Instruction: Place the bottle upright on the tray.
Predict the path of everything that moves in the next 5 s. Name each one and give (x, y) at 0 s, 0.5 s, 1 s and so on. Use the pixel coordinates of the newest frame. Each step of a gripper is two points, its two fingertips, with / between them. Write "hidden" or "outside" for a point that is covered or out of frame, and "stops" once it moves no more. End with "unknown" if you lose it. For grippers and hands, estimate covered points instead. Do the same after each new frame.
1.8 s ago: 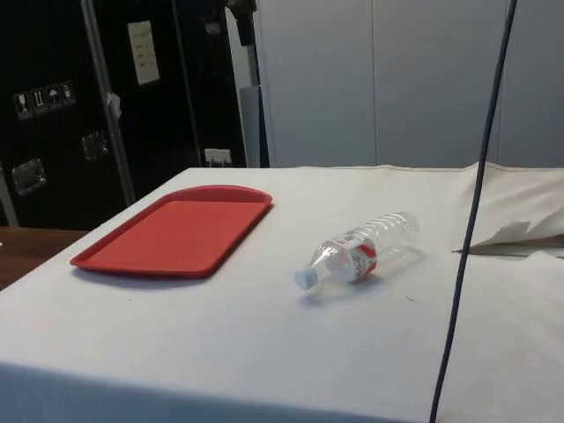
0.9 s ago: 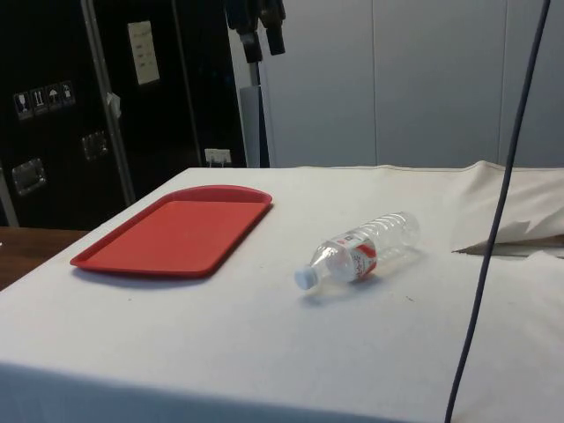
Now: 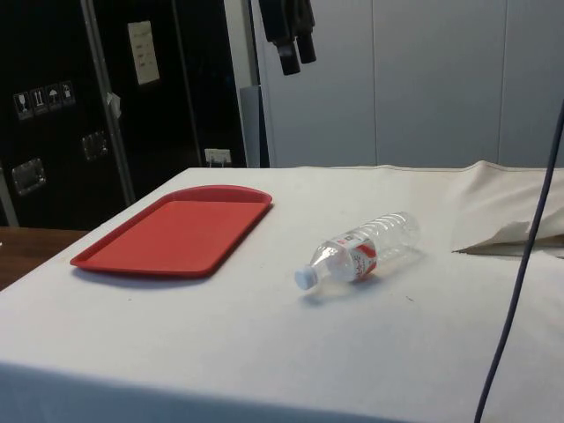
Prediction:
black robot gripper: (292, 71)/(308, 60) (307, 81)/(319, 65) (316, 94)/(324, 75) (323, 112)/(326, 90) (331, 130)/(328, 105) (337, 145)/(331, 119) (343, 160)/(334, 133) (350, 174)/(338, 147) (350, 183)/(336, 156) (350, 190)/(333, 165) (359, 190)/(336, 165)

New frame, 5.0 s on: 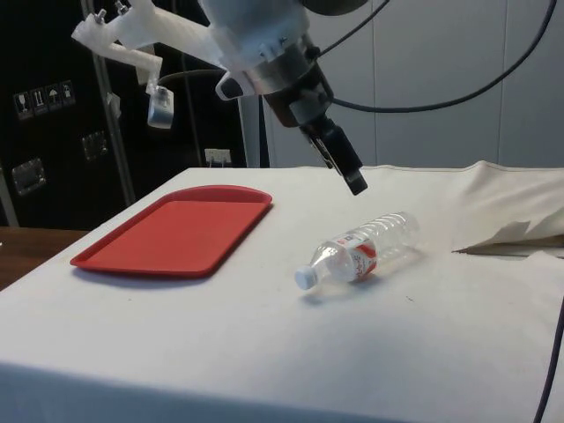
black robot gripper: (359, 190)/(336, 165) (367, 188)/(339, 164) (367, 198)/(337, 175) (368, 210)/(336, 188) (368, 222)/(337, 201) (366, 230)/(336, 210) (362, 238)/(334, 219) (361, 248)/(334, 227) (362, 257)/(337, 236) (365, 263)/(340, 241) (367, 265)/(343, 244)

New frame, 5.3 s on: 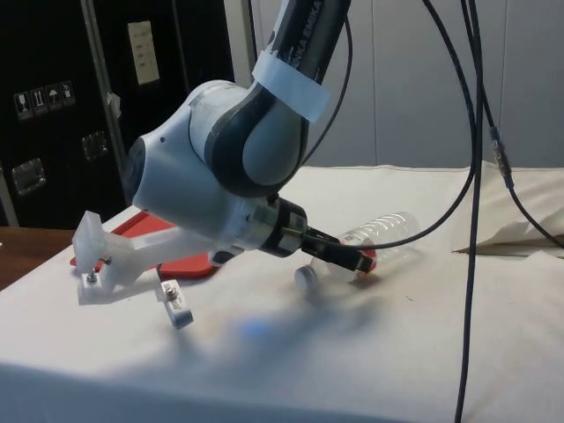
clear plastic water bottle: (363, 249) (363, 249) (361, 242) (359, 234) (356, 226) (350, 222) (342, 220) (335, 217) (322, 227) (315, 217) (305, 211)
black robot gripper: (368, 266)/(344, 245) (371, 268)/(347, 248) (366, 260)/(346, 242) (359, 249)/(343, 234) (353, 238)/(340, 225) (345, 232)/(333, 220) (337, 228)/(325, 215) (330, 223)/(316, 210) (318, 234)/(307, 219) (311, 222)/(300, 209) (300, 215)/(290, 203)

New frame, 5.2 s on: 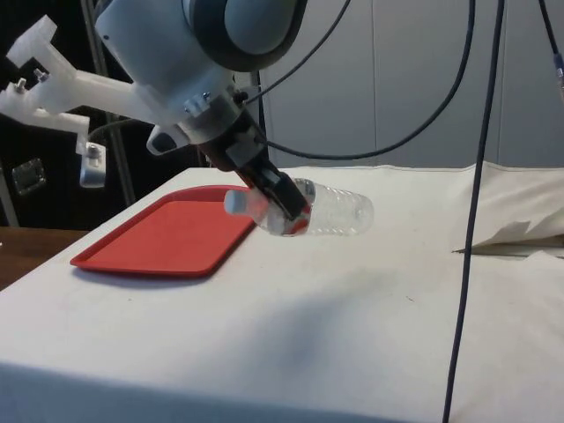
clear plastic water bottle: (301, 209) (289, 203) (275, 199) (262, 195) (249, 192) (237, 190) (228, 184) (220, 177) (213, 168) (203, 160) (192, 154)
black robot gripper: (296, 212)/(285, 200) (284, 205)/(274, 194) (270, 201)/(261, 189) (256, 196)/(249, 185) (244, 192)/(237, 181) (231, 190)/(227, 179) (221, 184)/(219, 174) (213, 176)/(211, 167) (205, 165)/(204, 157) (195, 155)/(194, 147) (183, 148)/(182, 141)

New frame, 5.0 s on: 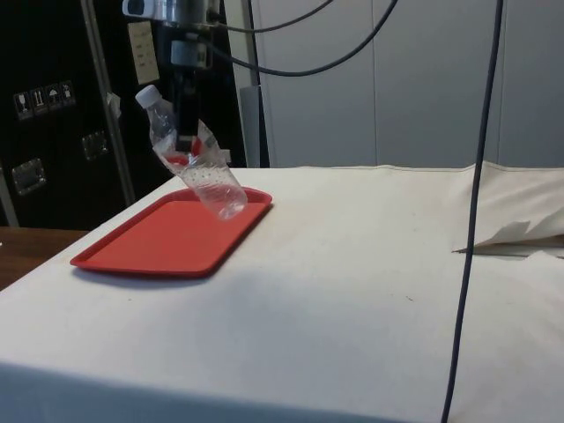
clear plastic water bottle: (192, 154) (178, 152) (164, 149) (156, 147) (150, 149) (147, 152) (152, 157) (152, 165) (159, 167) (159, 170) (158, 173)
black robot gripper: (183, 148)/(182, 141) (169, 145)/(167, 138) (155, 142)/(153, 135) (148, 140)/(145, 133) (144, 142)/(139, 135) (142, 146)/(136, 138) (150, 151)/(141, 143) (151, 159)/(141, 151) (159, 161)/(149, 153) stops

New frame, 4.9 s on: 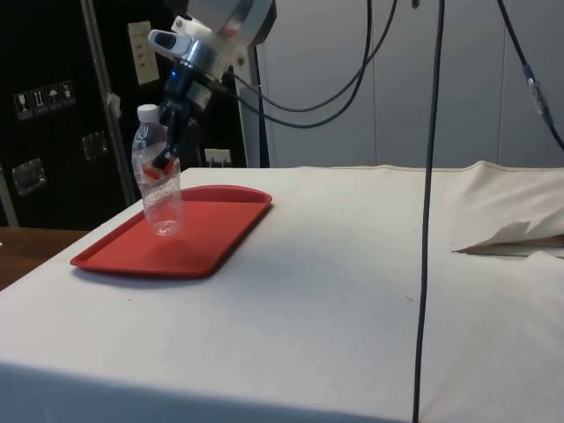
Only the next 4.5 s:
clear plastic water bottle: (158, 173) (160, 174) (162, 174) (166, 175) (170, 178) (172, 180) (173, 179) (173, 179) (174, 181) (177, 182)
black robot gripper: (159, 166)/(149, 157) (161, 166)/(151, 157) (163, 165)/(153, 157) (166, 166)/(157, 158) (171, 169)/(161, 161) (173, 170)/(163, 162) (174, 169)/(164, 161) stops

